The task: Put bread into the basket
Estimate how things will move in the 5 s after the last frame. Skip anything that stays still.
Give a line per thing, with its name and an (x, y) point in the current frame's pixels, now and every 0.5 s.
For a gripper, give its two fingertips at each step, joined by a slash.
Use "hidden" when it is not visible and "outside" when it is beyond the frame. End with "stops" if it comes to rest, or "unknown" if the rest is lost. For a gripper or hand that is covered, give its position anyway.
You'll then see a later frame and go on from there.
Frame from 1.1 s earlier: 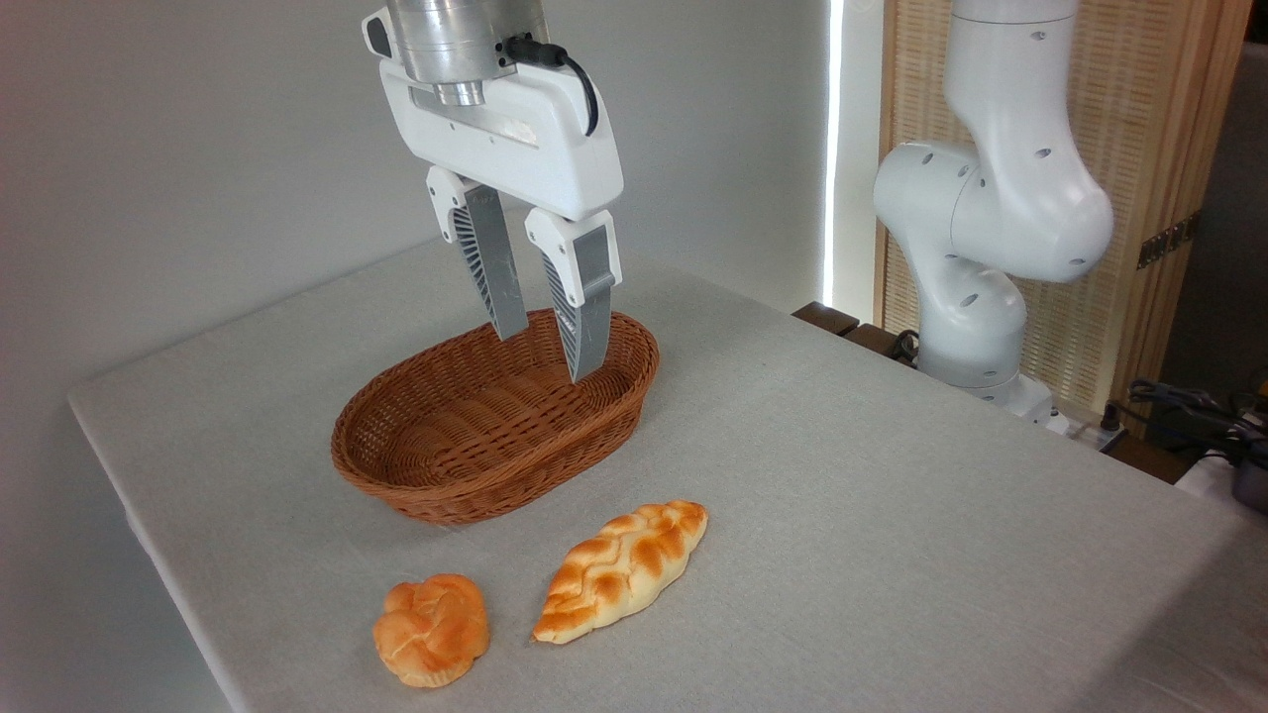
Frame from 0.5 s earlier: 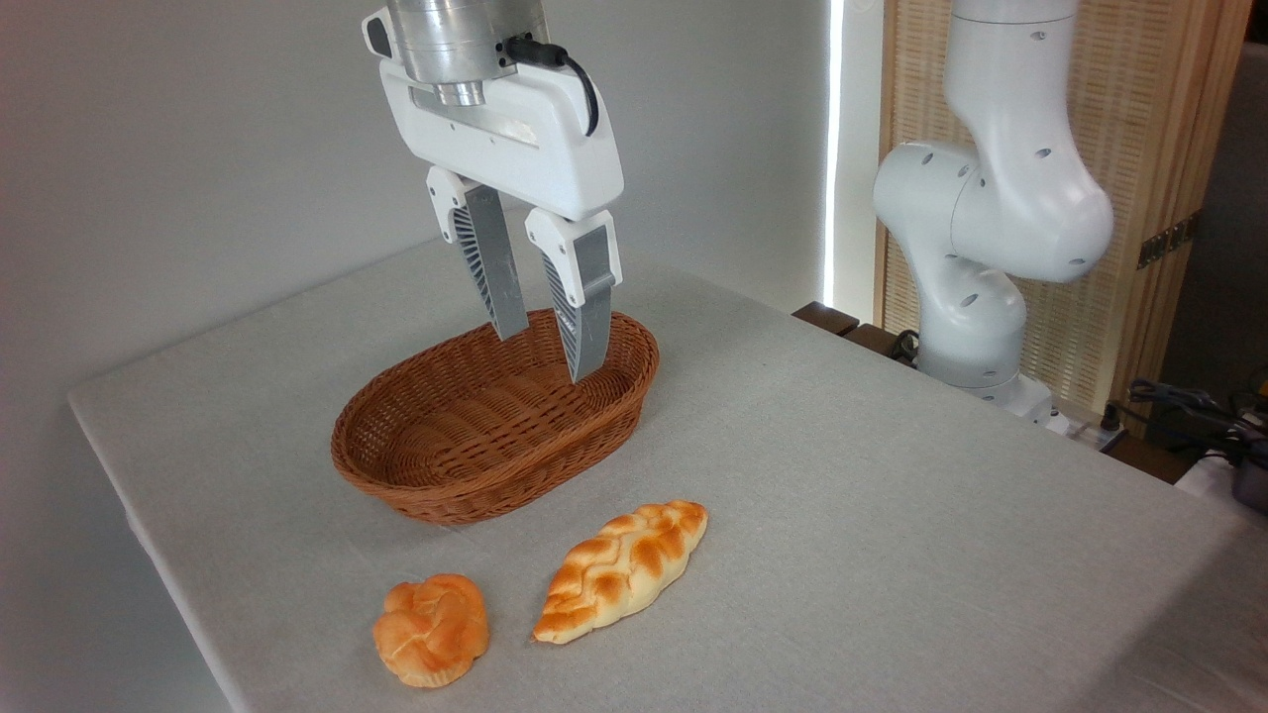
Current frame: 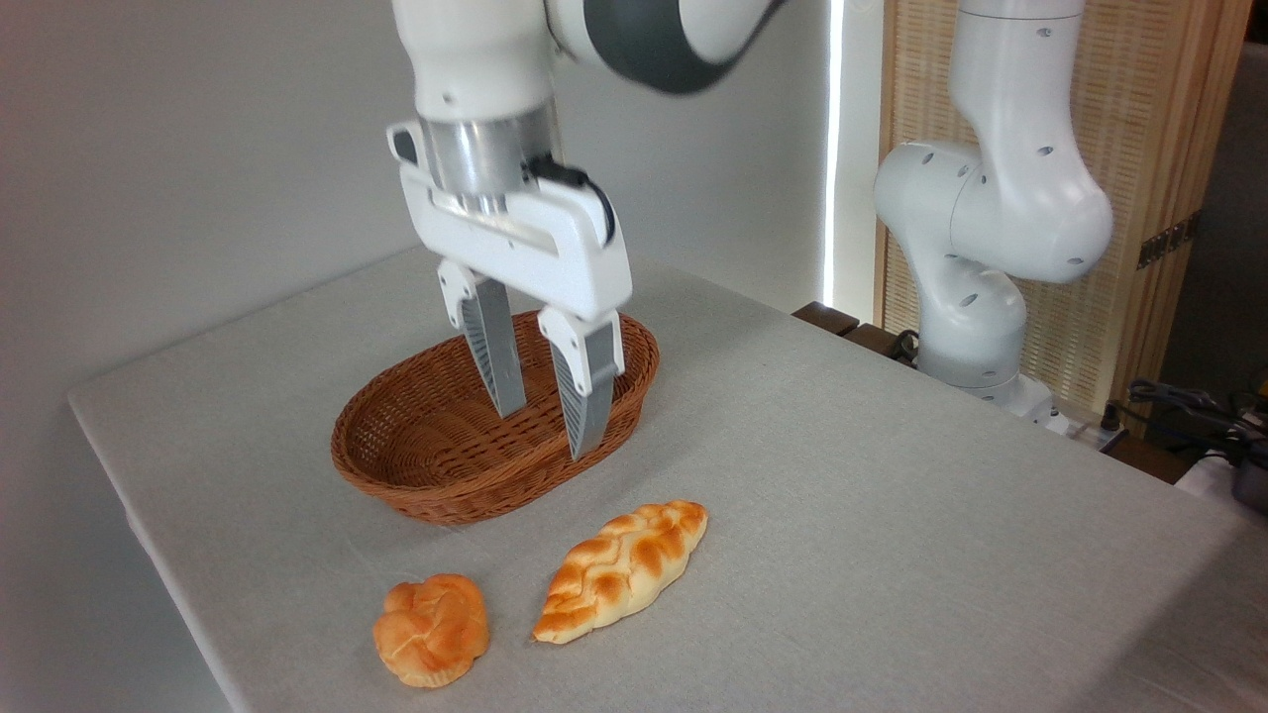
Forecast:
long braided bread: (620, 570) (620, 570) (620, 571) (620, 572) (609, 572) (590, 570) (511, 414) (475, 358) (479, 410) (485, 430) (483, 442)
robot gripper: (513, 410)/(584, 456) (567, 485)/(632, 522) (600, 516)/(664, 555) (616, 525)/(682, 566) (611, 529)/(669, 565) (598, 529)/(646, 558) (519, 368)/(563, 398) (493, 327)/(519, 355) (495, 380)/(524, 407) (489, 384)/(527, 418) (456, 362)/(503, 400)

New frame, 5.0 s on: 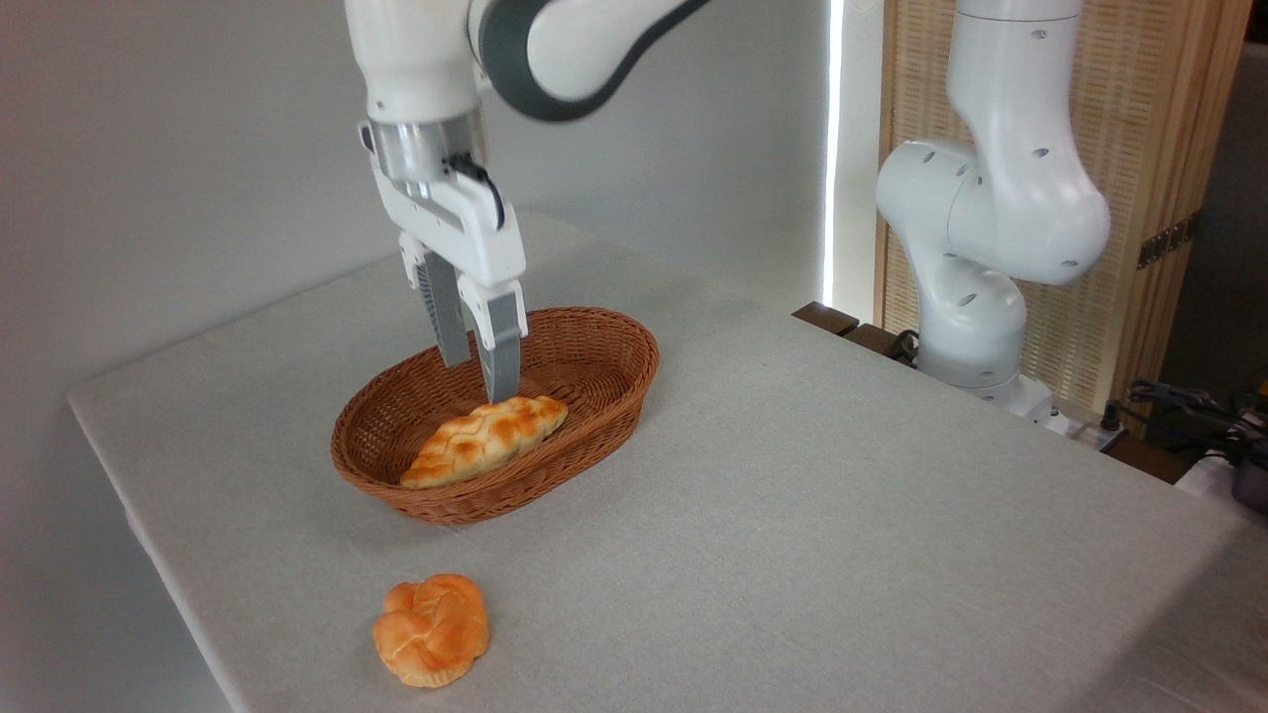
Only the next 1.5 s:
robot gripper: (456, 362)/(503, 400) (478, 307)/(543, 347) (473, 310)/(538, 351) (470, 313)/(535, 355)

